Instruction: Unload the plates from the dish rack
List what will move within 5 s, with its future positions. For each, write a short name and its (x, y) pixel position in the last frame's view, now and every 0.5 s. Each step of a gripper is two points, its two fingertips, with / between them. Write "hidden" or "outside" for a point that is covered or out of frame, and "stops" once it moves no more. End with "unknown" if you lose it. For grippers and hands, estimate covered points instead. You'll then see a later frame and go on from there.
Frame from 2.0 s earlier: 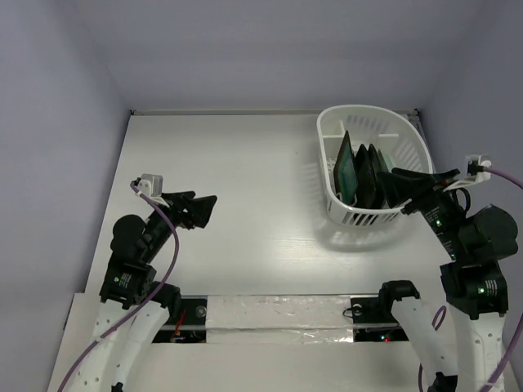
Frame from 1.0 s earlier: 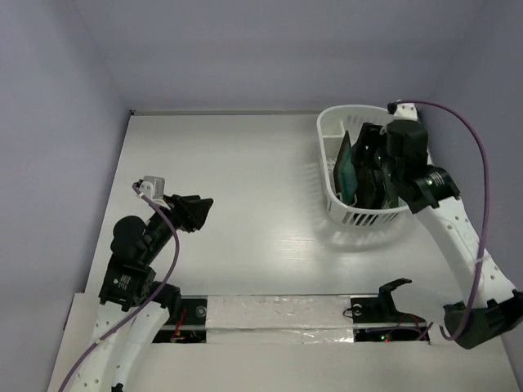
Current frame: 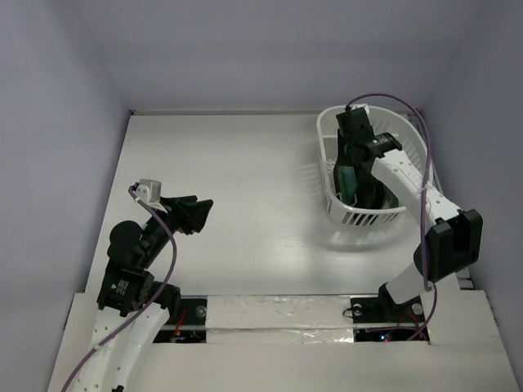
teal square plate with dark rim: (345, 170) (345, 170) (345, 170) (345, 170) (347, 167) (356, 154) (345, 135) (243, 166) (222, 174) (213, 173) (214, 176)
right gripper: (338, 157)/(351, 157) (336, 160)/(350, 160) (337, 163)/(350, 162) (340, 166)/(346, 166) (341, 160)/(347, 160) (354, 150)/(360, 149) (359, 142)/(365, 141) (261, 153)/(267, 156) (240, 164)/(246, 168) (231, 165)/(239, 170) (228, 169)/(243, 176)

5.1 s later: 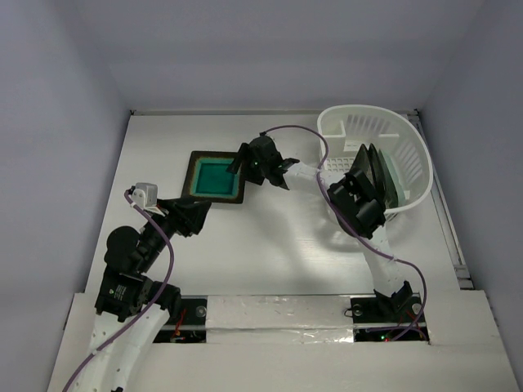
black floral square plate: (362, 180) (362, 180) (362, 180) (362, 180) (362, 180) (362, 180) (362, 180) (361, 180) (363, 177) (369, 165) (368, 137)
right gripper: (227, 170)/(244, 178) (230, 171)/(247, 175) (300, 164)/(314, 166) (364, 160)/(377, 161) (360, 164)/(373, 165) (355, 169)/(369, 169) (355, 172)/(366, 172) (356, 174)/(363, 174) (358, 172)/(363, 171) (368, 164)/(374, 163) (384, 160)/(391, 160)

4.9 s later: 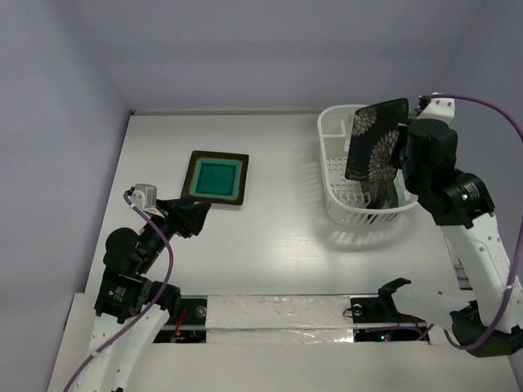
black floral square plate: (377, 141) (327, 146) (275, 157) (224, 168) (220, 172) (220, 175) stops
right gripper: (391, 160)/(397, 158) (344, 164)/(351, 164) (293, 168)/(300, 170) (243, 171)/(249, 176) (239, 172)/(245, 177) (237, 170)/(248, 181) (237, 171)/(252, 180) (261, 161)/(267, 171) (329, 160)/(342, 170) (360, 166)/(375, 173) (362, 175)/(372, 176)

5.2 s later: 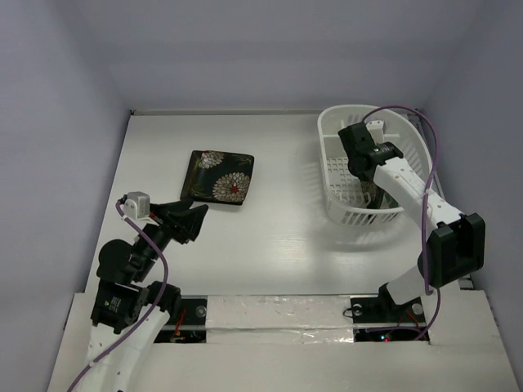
black floral square plate: (373, 180) (375, 176) (376, 172) (376, 151) (325, 141) (237, 155) (227, 166) (225, 172) (223, 174) stops
right gripper: (363, 178)/(370, 177) (365, 176)/(371, 175) (367, 173)/(372, 172) (376, 160)/(382, 160) (341, 154)/(348, 156) (260, 160)/(266, 165) (249, 169)/(254, 174) (245, 174)/(251, 180) (242, 173)/(251, 182) (239, 169)/(252, 180) (269, 150)/(276, 162)

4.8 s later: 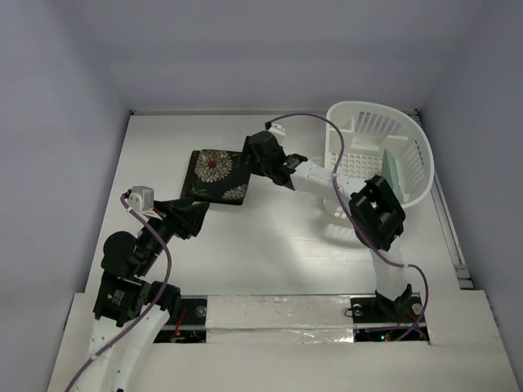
pale green rectangular plate: (391, 178) (391, 178) (391, 178) (390, 178) (389, 177) (387, 172) (380, 164) (376, 139) (354, 121) (257, 238) (246, 248)
white plastic dish rack: (375, 162) (375, 162) (375, 162) (375, 162) (377, 159) (379, 151) (365, 154) (359, 154) (354, 155) stops
right gripper: (239, 163)/(252, 171) (303, 135)/(302, 153) (373, 176)/(391, 176) (372, 178)/(386, 177) (372, 178)/(382, 177) (374, 176)/(380, 175) (371, 174)/(378, 172) (379, 165)/(385, 165) (372, 141)/(376, 147) (276, 232)/(284, 237) (262, 239)/(269, 243)

